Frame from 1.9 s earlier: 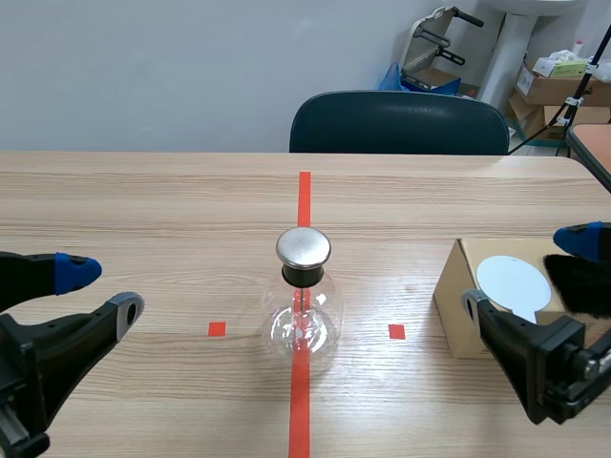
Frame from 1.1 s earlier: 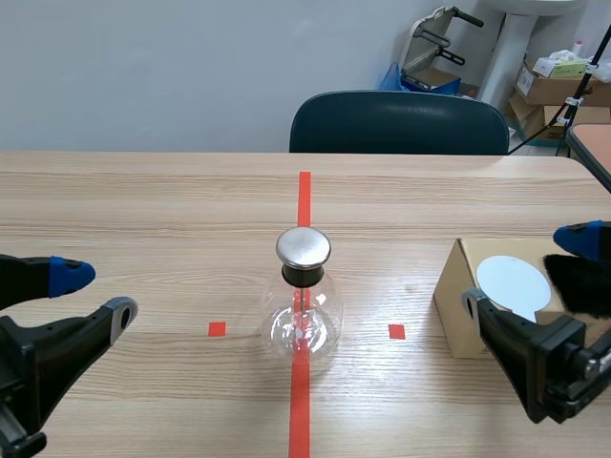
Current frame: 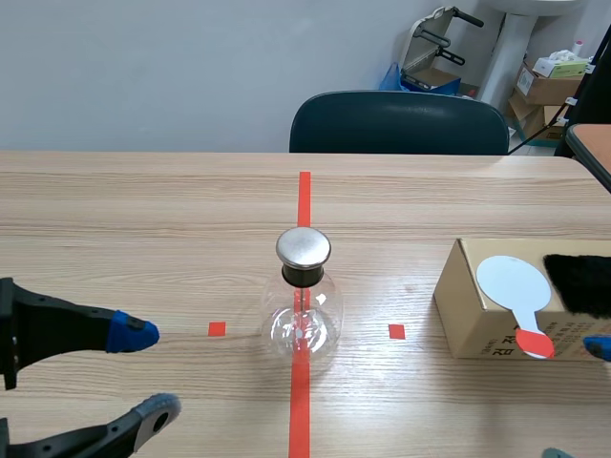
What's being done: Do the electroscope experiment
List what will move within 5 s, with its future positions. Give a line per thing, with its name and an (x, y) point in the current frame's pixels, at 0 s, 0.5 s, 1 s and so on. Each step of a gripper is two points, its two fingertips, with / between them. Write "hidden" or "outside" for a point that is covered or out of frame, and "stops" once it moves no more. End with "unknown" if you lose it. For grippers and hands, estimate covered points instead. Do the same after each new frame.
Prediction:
robot's left gripper: (156, 342)/(173, 395) (159, 352)/(172, 413) stops
robot's right gripper: outside/(591, 358) (516, 417)/(559, 342) (514, 381)/(557, 310) (506, 374)/(550, 304) (507, 374)/(550, 304) (516, 355)/(536, 324) (532, 332)/(533, 331) stops

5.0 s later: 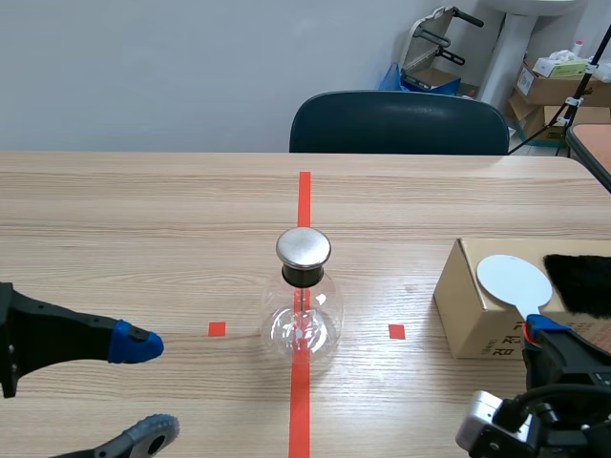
white plastic paddle with red handle tip: (519, 294) (519, 294) (519, 294) (520, 294) (522, 294) (515, 253) (488, 203) (447, 191) (435, 217) (439, 220) (442, 219)
robot's left gripper: (159, 353)/(172, 414) (159, 353)/(172, 414) (160, 329)/(173, 390) (159, 321)/(173, 381) (157, 327)/(172, 385) (128, 296)/(150, 325) (167, 339)/(171, 343) (191, 347)/(192, 348) (212, 350)/(213, 351) (232, 359)/(233, 360) (216, 338)/(217, 339)
robot's right gripper: (532, 332)/(533, 331) (532, 332)/(533, 331) (532, 332)/(533, 331) (532, 332)/(533, 331) (533, 332)/(533, 330) (538, 296)/(539, 295) (492, 232)/(493, 231) (447, 227)/(447, 225) (437, 258)/(437, 257) (442, 257)/(442, 255) (444, 256)/(444, 254)

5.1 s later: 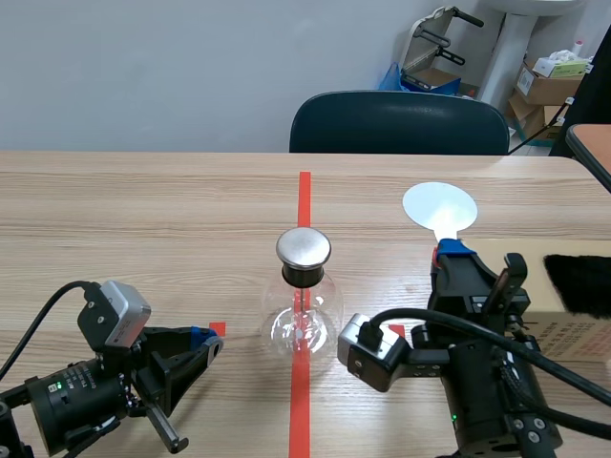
white plastic paddle with red handle tip: (443, 219) (447, 219) (449, 219) (449, 219) (449, 219) (449, 219) (449, 219) (449, 219) (435, 219) (371, 221) (333, 230)
robot's left gripper: (217, 338)/(218, 339) (229, 341)/(230, 343) stops
robot's right gripper: (444, 256)/(444, 254) (449, 255)/(449, 254) (449, 255)/(449, 254) (449, 255)/(449, 254) (449, 255)/(449, 254) (449, 255)/(449, 254) (449, 255)/(449, 254) (449, 255)/(449, 254) (442, 253)/(442, 252) (372, 259)/(373, 258) (328, 273)/(328, 272)

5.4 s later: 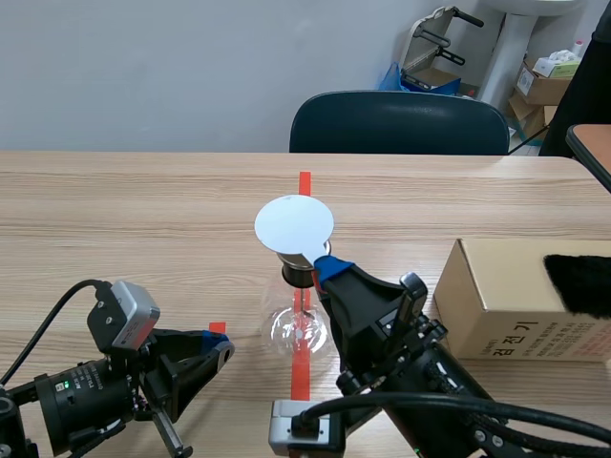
white plastic paddle with red handle tip: (302, 237) (346, 225) (464, 210) (497, 209) (406, 210) (337, 225) (302, 237) (335, 226) (404, 210) (460, 205) (464, 205)
robot's right gripper: (325, 275)/(325, 274) (356, 260)/(356, 259) (465, 242)/(466, 241) (499, 245)/(500, 244) (415, 244)/(416, 243) (340, 267)/(340, 266) (325, 275)/(325, 274) (327, 274)/(327, 273) (418, 244)/(418, 243) (464, 242)/(465, 241) (464, 242)/(465, 241)

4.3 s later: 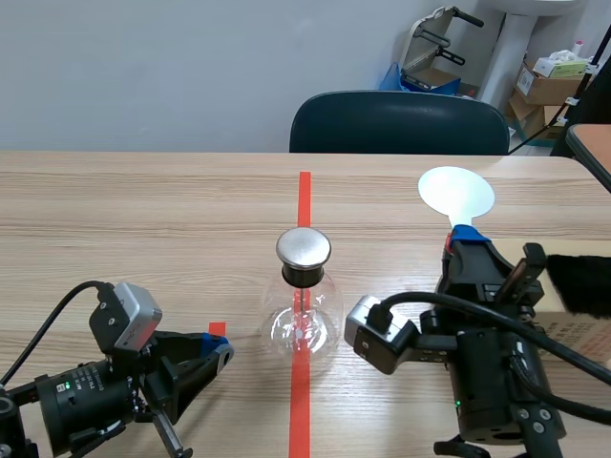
white plastic paddle with red handle tip: (458, 205) (462, 205) (465, 205) (465, 205) (493, 216) (540, 233) (572, 255) (605, 277) (609, 307) (609, 323) (602, 325)
robot's left gripper: (228, 346)/(229, 347) (228, 346)/(229, 347) (228, 346)/(229, 347) (227, 345)/(228, 346) (227, 345)/(228, 346) (215, 339)/(216, 341) (175, 355)/(190, 393) (155, 350)/(172, 404) (155, 353)/(170, 423) stops
robot's right gripper: (457, 242)/(458, 240) (464, 242)/(465, 241) (464, 242)/(465, 241) (464, 242)/(465, 241) (467, 242)/(467, 240) (547, 269)/(548, 268) outside outside outside outside outside

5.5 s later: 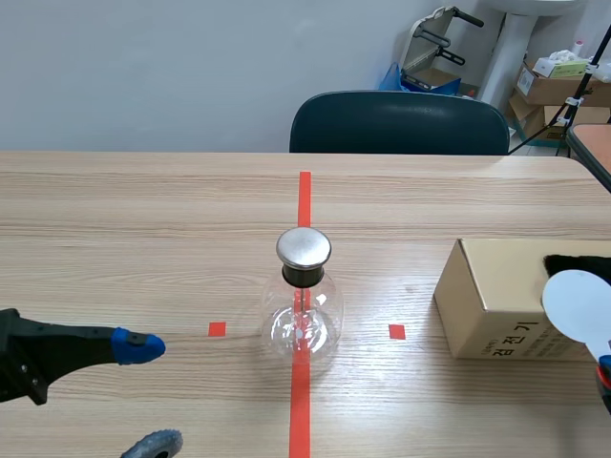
white plastic paddle with red handle tip: (591, 323) (598, 321) (604, 318) (609, 315) hidden (604, 297) (594, 294) (599, 298) (572, 301) stops
robot's right gripper: (609, 373)/(609, 372) outside outside outside outside outside outside outside (591, 345)/(591, 344) outside outside

